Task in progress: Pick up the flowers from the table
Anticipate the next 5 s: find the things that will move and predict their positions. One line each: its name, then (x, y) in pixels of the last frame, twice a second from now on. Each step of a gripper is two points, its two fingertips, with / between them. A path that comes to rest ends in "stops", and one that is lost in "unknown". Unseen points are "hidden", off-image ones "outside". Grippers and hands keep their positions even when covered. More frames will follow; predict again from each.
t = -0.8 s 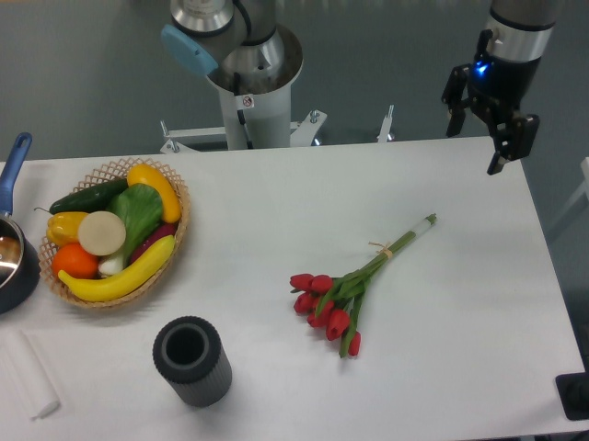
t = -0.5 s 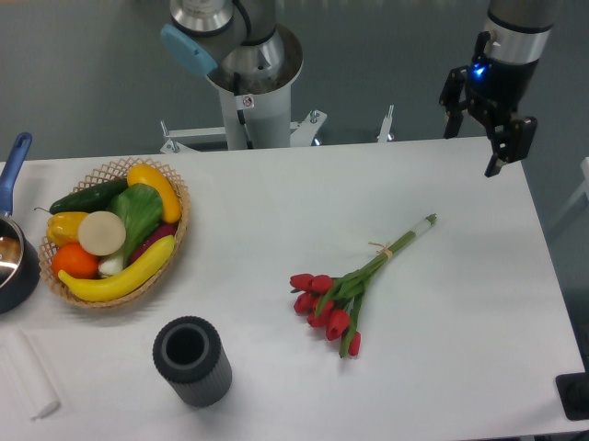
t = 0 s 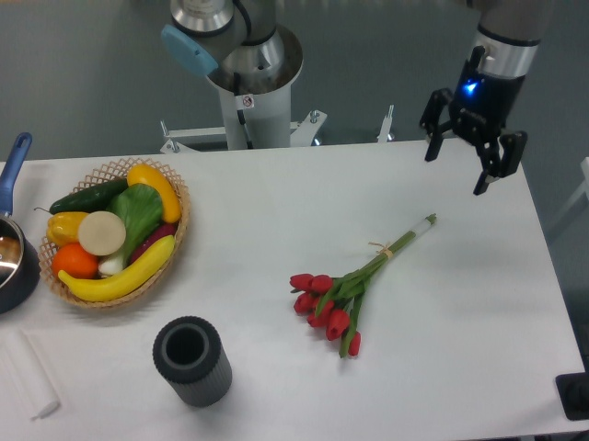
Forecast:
gripper: (476, 190)/(433, 158) (458, 206)/(403, 182) (446, 235)/(387, 217) (425, 248)/(369, 229) (410, 264)/(364, 239) (384, 283)/(345, 254) (380, 285)/(342, 255) (376, 290)/(340, 260) (374, 292)/(338, 262) (371, 292)/(340, 265) (364, 287)/(345, 272)

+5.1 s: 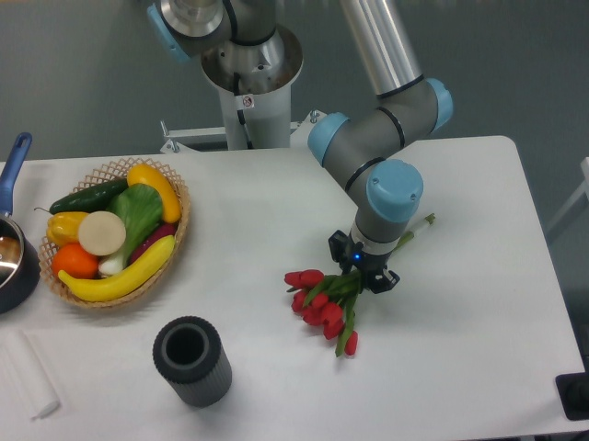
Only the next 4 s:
bunch of red tulips: (347, 286) (346, 288) (350, 278) (340, 266) (325, 252) (338, 219) (342, 212) (346, 206) (347, 205)
gripper: (362, 287)/(346, 274) (356, 288)/(347, 281) (367, 280)/(357, 273) (355, 271)/(344, 264) (335, 271)/(322, 264) (340, 252)/(326, 243) (342, 246)/(327, 238) stops

